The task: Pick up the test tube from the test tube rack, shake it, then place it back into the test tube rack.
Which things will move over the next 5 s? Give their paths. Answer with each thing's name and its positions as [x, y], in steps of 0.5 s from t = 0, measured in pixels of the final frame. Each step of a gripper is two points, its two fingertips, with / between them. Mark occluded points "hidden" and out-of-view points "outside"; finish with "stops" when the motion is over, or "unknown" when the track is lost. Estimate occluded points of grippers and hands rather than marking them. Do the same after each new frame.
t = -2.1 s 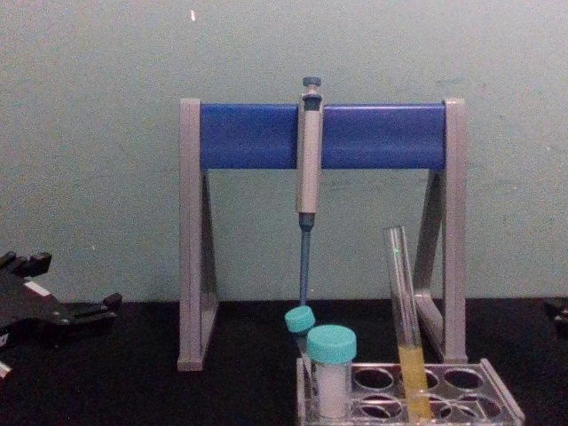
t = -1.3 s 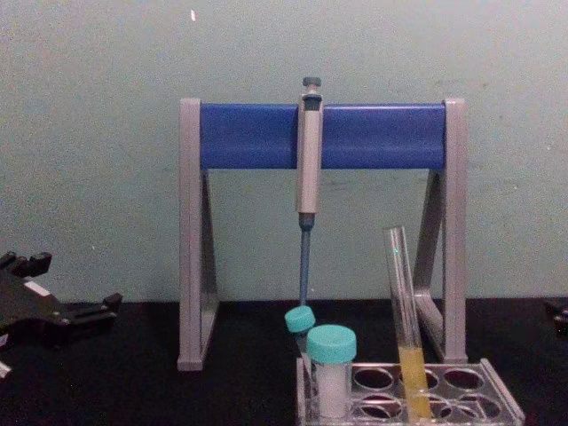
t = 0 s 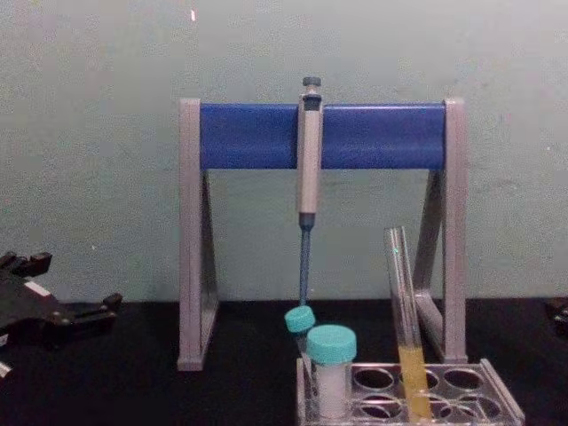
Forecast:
robot's right gripper: [553, 305]/outside [553, 305]/outside [539, 303]/outside [481, 299]/[536, 266] [430, 302]/[473, 271] [385, 318]/[427, 288] [370, 320]/[411, 291] [373, 318]/[409, 293] [383, 311]/[401, 298] [390, 308]/[399, 301] [391, 306]/[400, 299]

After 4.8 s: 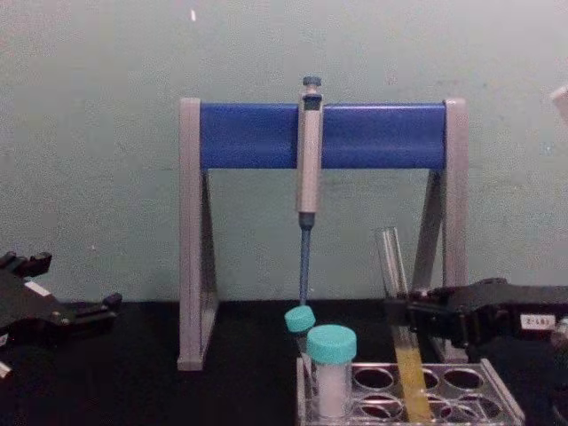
glass test tube with yellow liquid: [406, 339] [414, 321] [422, 237] [406, 195] [421, 199] [406, 201] [392, 204] [407, 202] [438, 202] [447, 227] [397, 227]
robot's right gripper: [390, 308]/[399, 301] [401, 290]/[411, 283] [413, 206]/[423, 199] [398, 169]/[408, 163] [412, 173]/[423, 167] [453, 193]/[464, 187] [382, 184]/[393, 178] [402, 174]/[413, 169] [422, 174]/[433, 169] [458, 199]/[469, 193] [387, 195]/[398, 190]

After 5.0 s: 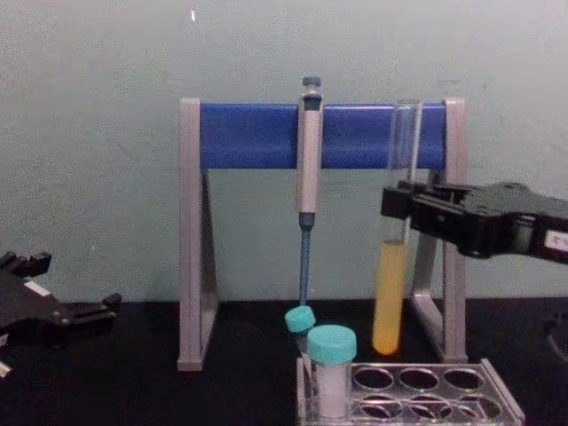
glass test tube with yellow liquid: [397, 227] [414, 208] [428, 208] [476, 232] [415, 220] [411, 209] [424, 205] [423, 199] [422, 198] [433, 208] [437, 246]
robot's right gripper: [387, 195]/[398, 190] [407, 181]/[418, 176] [422, 179]/[433, 174] [466, 200]/[477, 194] [392, 200]/[403, 194] [403, 178]/[414, 173] [417, 178]/[428, 173] [415, 172]/[426, 167] [414, 170]/[426, 165] [425, 182]/[437, 176] [434, 223]/[446, 217]

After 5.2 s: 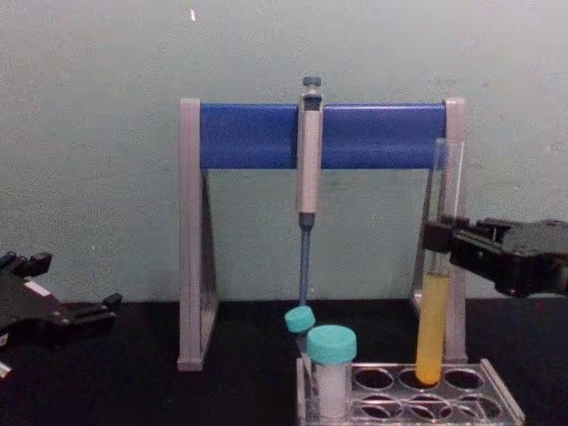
glass test tube with yellow liquid: [438, 261] [434, 269] [430, 295] [427, 323] [428, 341] [428, 342] [424, 341] [420, 340] stops
robot's right gripper: [431, 230]/[443, 224] [425, 240]/[436, 233] [419, 266]/[430, 260] [419, 295]/[430, 289] [420, 312]/[432, 305] [420, 314]/[431, 307] [407, 320]/[437, 302] [398, 326]/[448, 297] [434, 316]/[487, 284] [533, 334]/outside [533, 373]/outside

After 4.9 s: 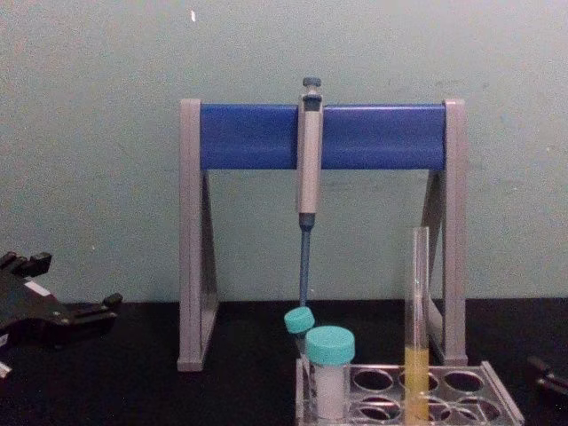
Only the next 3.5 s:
robot's right gripper: [538, 366]/outside [525, 380]/outside stops

